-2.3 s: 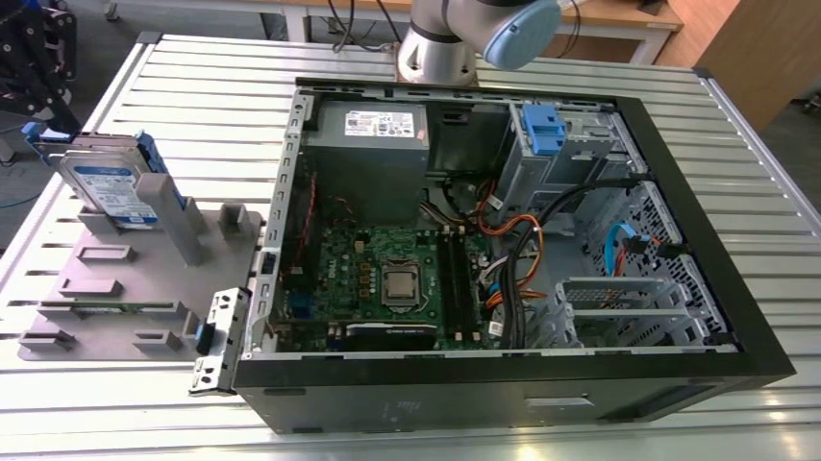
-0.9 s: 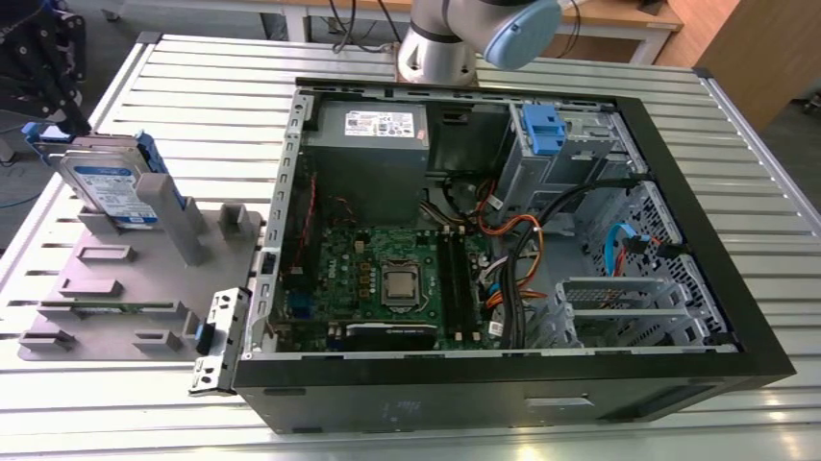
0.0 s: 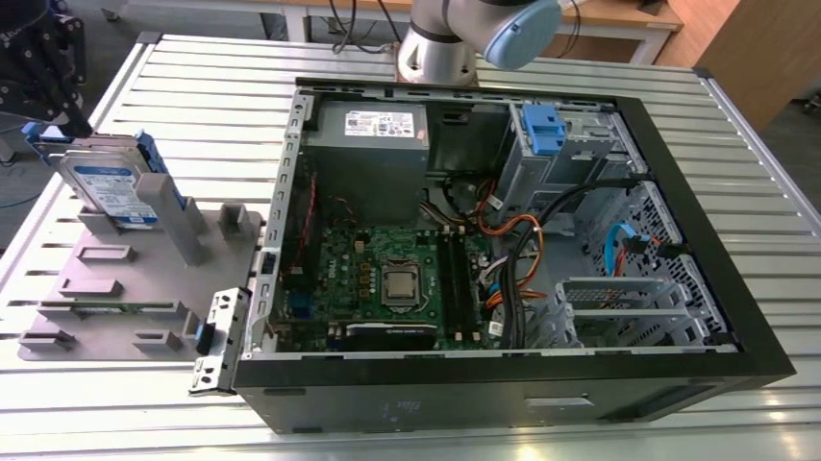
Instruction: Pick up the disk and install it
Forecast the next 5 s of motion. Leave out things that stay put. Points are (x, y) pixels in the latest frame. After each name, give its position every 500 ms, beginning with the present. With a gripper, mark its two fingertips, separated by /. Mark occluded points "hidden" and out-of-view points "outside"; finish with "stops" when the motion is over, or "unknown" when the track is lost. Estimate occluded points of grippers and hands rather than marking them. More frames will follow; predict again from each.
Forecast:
black robot gripper: (85, 136)/(89, 131) (86, 137)/(91, 131) (87, 137)/(92, 131) (87, 137)/(92, 131) (81, 142)/(96, 126) (76, 148)/(99, 122) (79, 151)/(102, 123) (82, 153)/(104, 123) (85, 156)/(106, 124) (88, 161)/(109, 129) (92, 166)/(113, 136)

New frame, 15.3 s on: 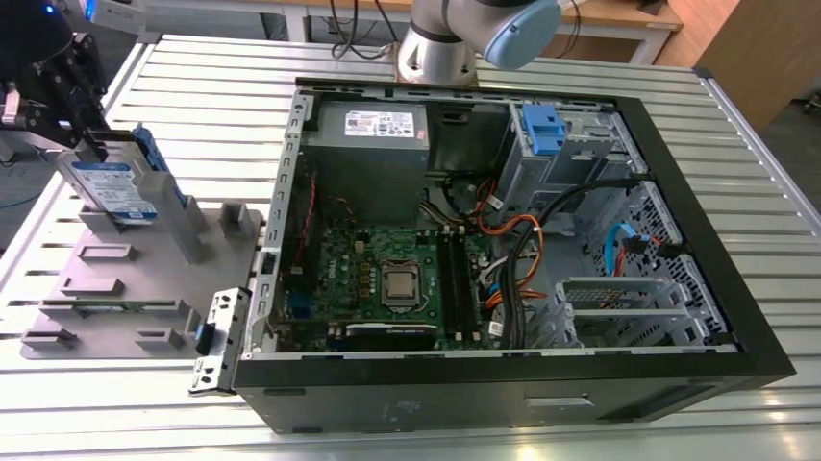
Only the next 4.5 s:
hard disk in blue caddy: (108, 174) (108, 174) (107, 172) (105, 169) (101, 159) (95, 146) (89, 132) (78, 114) (70, 99) (62, 86)
black robot gripper: (101, 159)/(108, 140) (101, 159)/(108, 140) (100, 157)/(106, 138) (97, 154)/(104, 134) (89, 142)/(96, 123) (79, 126)/(86, 107) (67, 109)/(74, 90) (52, 89)/(59, 69) (39, 71)/(47, 52) (27, 53)/(36, 35)

